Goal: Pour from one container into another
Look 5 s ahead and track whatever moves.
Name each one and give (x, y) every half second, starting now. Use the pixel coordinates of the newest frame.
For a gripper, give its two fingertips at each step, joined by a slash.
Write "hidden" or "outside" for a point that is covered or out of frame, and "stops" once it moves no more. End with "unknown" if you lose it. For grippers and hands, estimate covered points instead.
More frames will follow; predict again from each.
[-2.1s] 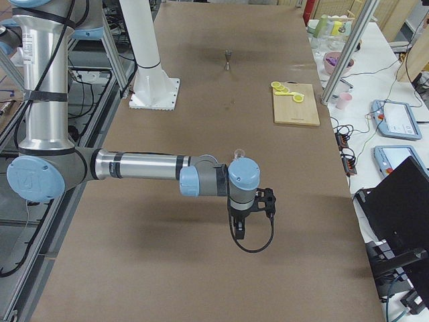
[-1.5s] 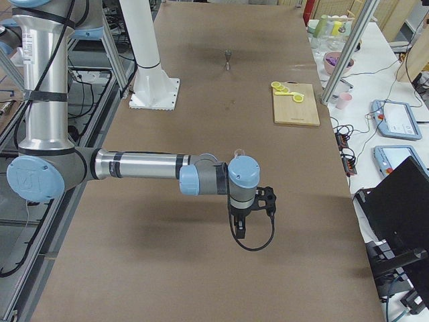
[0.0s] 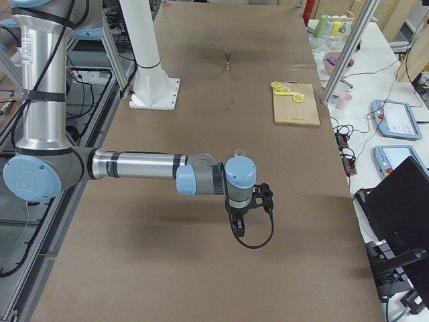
robot's left gripper: outside outside outside outside outside outside outside/(239, 1) outside/(239, 4) (242, 6)/(242, 12) (242, 12)/(241, 16) (236, 26)/(235, 30)
robot's right gripper: (234, 208)/(238, 232) (237, 204)/(241, 228) (235, 204)/(243, 228) (233, 192)/(242, 215) (234, 181)/(247, 201) (233, 167)/(247, 186) (231, 152)/(246, 169) (231, 135)/(248, 149) (233, 132)/(250, 146) (234, 131)/(251, 143) (232, 132)/(250, 142)

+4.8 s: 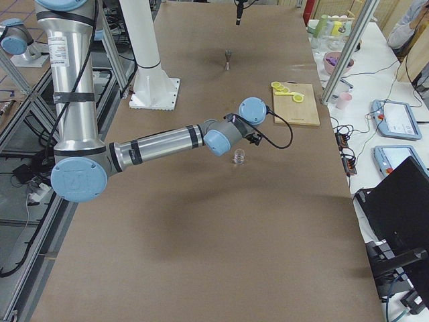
robot's left gripper: (238, 21)/(237, 26) (232, 32)/(230, 35) (220, 36)/(215, 42) (222, 35)/(217, 44) (225, 34)/(220, 43) (219, 42)/(216, 49) (214, 47)/(213, 52) (215, 44)/(214, 53) (215, 47)/(215, 55) (216, 52)/(216, 60) (222, 54)/(223, 62)
robot's right gripper: (232, 131)/(250, 141) (227, 139)/(245, 147) (220, 147)/(239, 155) (221, 154)/(239, 162) (228, 154)/(246, 161) (233, 153)/(250, 159) stops

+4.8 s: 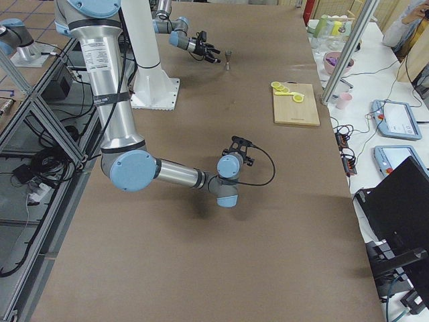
robot's left gripper: (220, 53)/(220, 61) (224, 55)/(225, 63) (226, 56)/(227, 64) (228, 57)/(229, 65) (230, 57)/(231, 64) (231, 57)/(232, 63) (231, 57)/(232, 63) (231, 58)/(232, 63) (231, 59)/(232, 62) (232, 57)/(233, 58) (232, 55)/(232, 56)
robot's right gripper: (233, 152)/(249, 158) (233, 153)/(248, 158) (234, 154)/(247, 159) (234, 154)/(246, 159) (235, 154)/(246, 158) (235, 154)/(246, 158) (236, 154)/(245, 158) (236, 152)/(245, 155) (239, 142)/(249, 145) (246, 125)/(255, 128) (250, 114)/(260, 118)

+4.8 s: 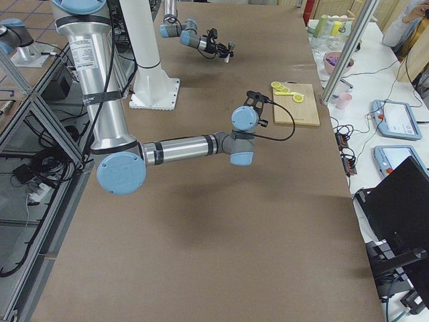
steel jigger: (229, 52) (227, 53) (225, 54) (225, 54) (227, 54) (230, 54) (232, 55) (232, 62) (233, 70) (231, 72) (230, 73)
robot's left gripper: (233, 54)/(233, 56) (231, 57)/(230, 59) (230, 58)/(229, 60) (227, 58)/(226, 60) (230, 57)/(229, 58) (235, 54)/(233, 57) (237, 60)/(235, 62) (241, 71)/(238, 73) (237, 77)/(234, 78) (234, 77)/(231, 78) (233, 79)/(229, 80)
robot's right gripper: (249, 116)/(259, 120) (251, 112)/(261, 116) (252, 112)/(262, 116) (254, 110)/(264, 113) (254, 97)/(264, 100) (255, 88)/(265, 91) (254, 88)/(264, 91) (253, 88)/(263, 91) (254, 89)/(264, 92) (256, 95)/(265, 97) (251, 80)/(260, 82)

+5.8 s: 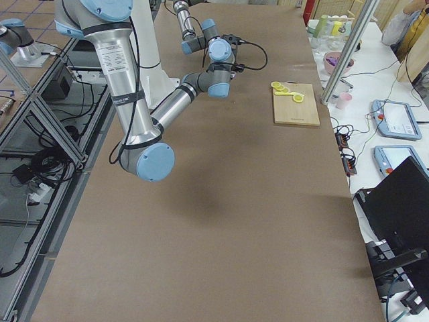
small clear glass cup: hidden hidden (221, 80) (226, 80) (230, 79) (232, 78) (232, 77) (232, 75) stops
robot's right gripper: (227, 69)/(236, 71) (220, 72)/(230, 73) (218, 79)/(227, 80) (222, 81)/(231, 81) (227, 81)/(236, 80) (228, 78)/(237, 78) stops

